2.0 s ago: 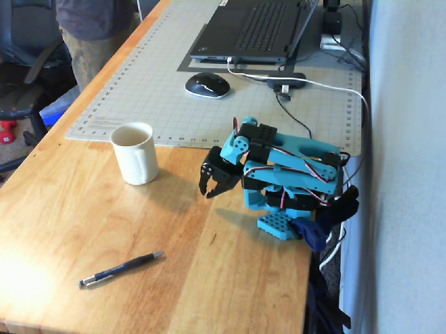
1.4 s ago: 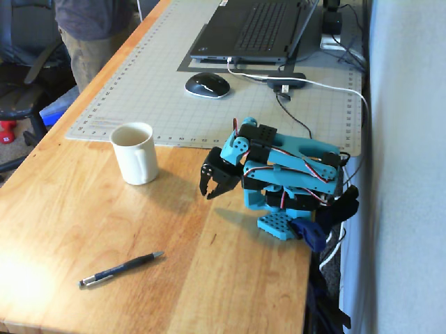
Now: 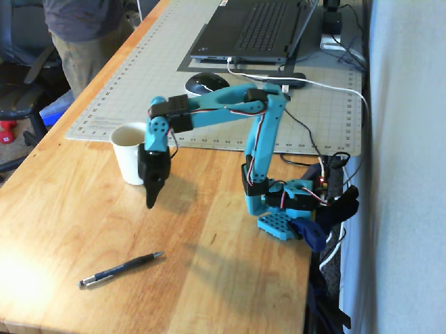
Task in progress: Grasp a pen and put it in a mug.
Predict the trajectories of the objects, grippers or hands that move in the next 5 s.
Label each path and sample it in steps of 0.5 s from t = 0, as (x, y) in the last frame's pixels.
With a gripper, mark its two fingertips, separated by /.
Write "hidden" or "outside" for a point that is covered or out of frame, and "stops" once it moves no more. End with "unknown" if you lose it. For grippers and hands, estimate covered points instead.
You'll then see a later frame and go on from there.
gripper: (150, 208)/(148, 195) (131, 248)/(131, 233) (116, 278)/(115, 262) (117, 282)/(116, 266) (117, 281)/(117, 276) (116, 281)/(116, 276) (100, 263)/(100, 259) (106, 266)/(106, 255) (116, 281)/(115, 269) (118, 282)/(117, 270) (122, 284)/(121, 279)

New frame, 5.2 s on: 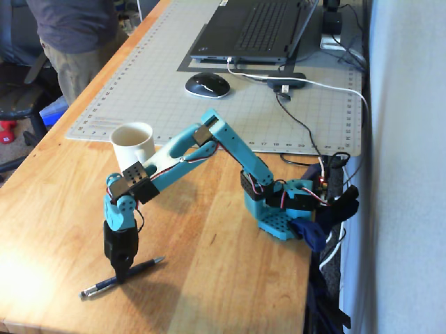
dark blue pen: (122, 277) (122, 275) (113, 261) (93, 221) (66, 146) (91, 116) (111, 104) (118, 121) (124, 138) (126, 145) (126, 145)
gripper: (121, 284)/(121, 279) (121, 283)/(121, 280) (109, 265)/(109, 262) (87, 231)/(88, 228) (60, 151)/(61, 148) (95, 107)/(96, 104) (107, 104)/(109, 101) (115, 127)/(117, 124) (112, 118)/(118, 107) (127, 131)/(127, 130) (185, 175)/(184, 174)

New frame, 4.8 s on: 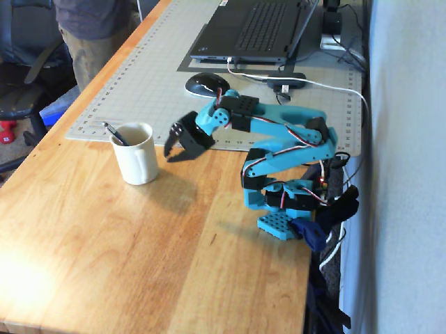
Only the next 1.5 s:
gripper: (165, 161)/(165, 160) (193, 189)/(192, 188) (207, 197)/(206, 196) (207, 197)/(206, 196)

